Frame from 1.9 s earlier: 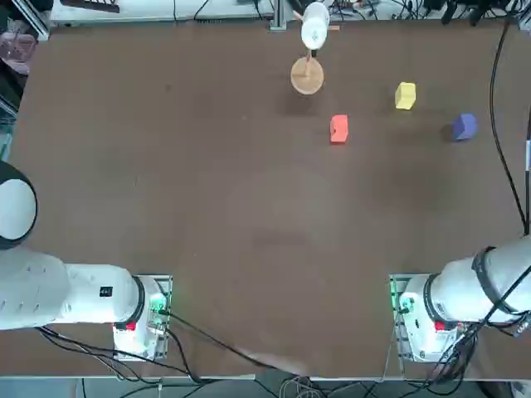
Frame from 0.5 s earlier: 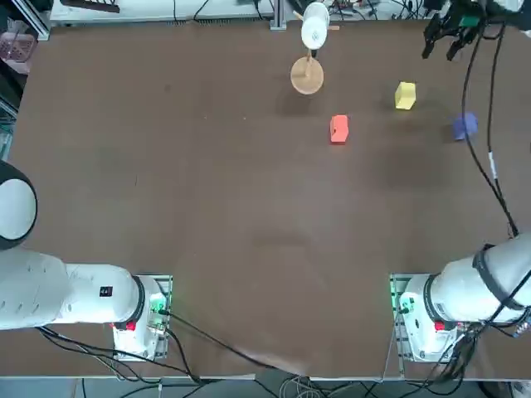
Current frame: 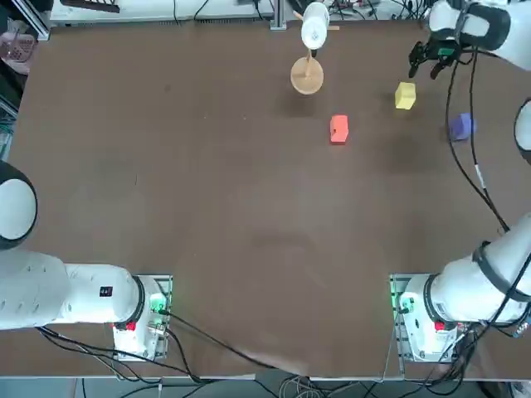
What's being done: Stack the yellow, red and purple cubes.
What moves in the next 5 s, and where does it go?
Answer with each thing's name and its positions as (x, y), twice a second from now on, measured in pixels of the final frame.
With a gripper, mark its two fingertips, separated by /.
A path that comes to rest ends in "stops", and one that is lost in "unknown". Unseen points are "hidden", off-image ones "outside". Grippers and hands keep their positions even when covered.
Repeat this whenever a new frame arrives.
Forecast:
yellow cube: (405, 95) (405, 95) (405, 95) (405, 95) (406, 96) (405, 97) (403, 104) (399, 132) (398, 142) stops
right gripper: (411, 76)/(433, 78) (404, 86)/(425, 87) (401, 90)/(421, 91) (399, 92)/(418, 93) (396, 94)/(416, 96) (395, 97)/(415, 98) (393, 104)/(414, 103) (389, 133)/(409, 131) (388, 143)/(408, 141) (387, 136)/(408, 135) (381, 124)/(401, 124)

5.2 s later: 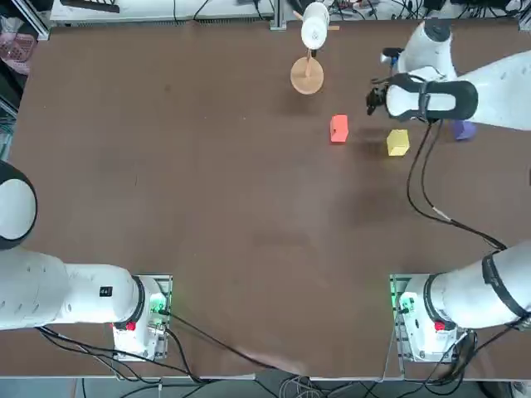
red cube: (339, 129) (339, 129) (339, 129) (337, 128) (336, 128) (352, 116) (381, 103) (404, 115) (407, 129) stops
right gripper: (368, 114)/(387, 114) (334, 117)/(352, 116) (331, 124)/(348, 124) (329, 127)/(347, 126) (328, 130)/(345, 128) (343, 118)/(362, 116) (371, 104)/(392, 103) (394, 117)/(415, 114) (397, 132)/(417, 128) stops

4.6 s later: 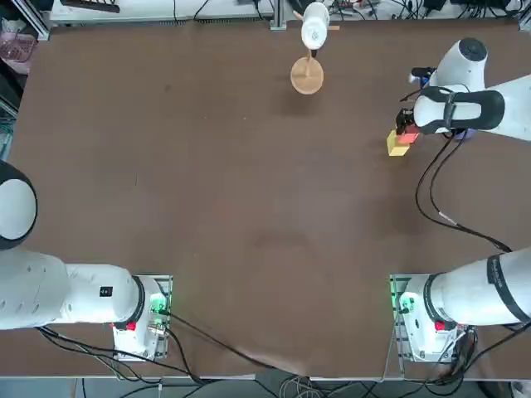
right gripper: (398, 133)/(418, 129) (397, 137)/(417, 132) (397, 137)/(417, 132) (396, 137)/(418, 132) (395, 138)/(419, 132) (412, 129)/(436, 124) (429, 120)/(452, 116) (446, 112)/(469, 109) (452, 114)/(473, 111) (459, 117)/(478, 113) (463, 119)/(481, 116)

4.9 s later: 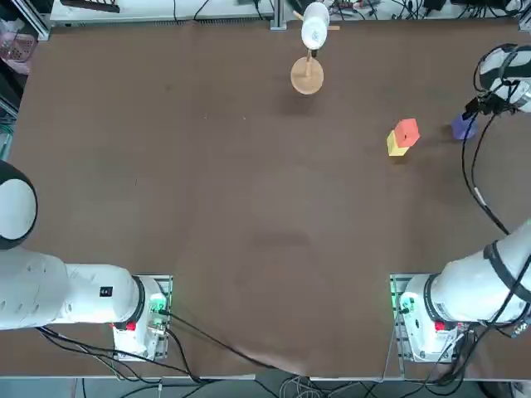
purple cube: (465, 127) (464, 127) (464, 127) (464, 127) (464, 126) (460, 119) (453, 107) (440, 102) (425, 108) (420, 116) (420, 119)
right gripper: (464, 119)/(481, 115) (462, 120)/(480, 119) (460, 123)/(479, 121) (457, 127)/(477, 123) (455, 129)/(475, 124) (452, 123)/(472, 116) (445, 111)/(465, 103) (431, 105)/(452, 97) (416, 109)/(438, 104) (411, 117)/(432, 112) (410, 121)/(431, 115)

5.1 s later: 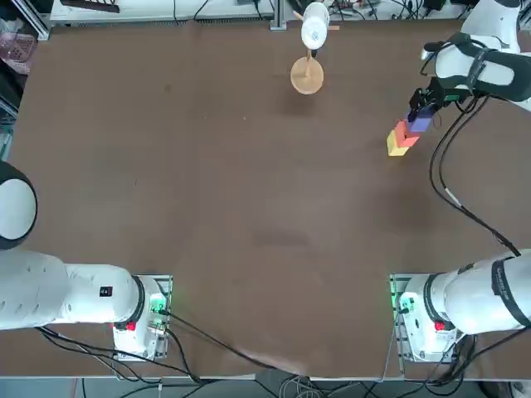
right gripper: (409, 121)/(431, 114) (404, 123)/(425, 115) (404, 125)/(424, 117) (404, 126)/(425, 119) (404, 126)/(427, 120) (411, 110)/(436, 106) (425, 78)/(453, 76) (440, 47)/(469, 47) (452, 17)/(483, 19) (453, 14)/(484, 17) (454, 11)/(485, 13)

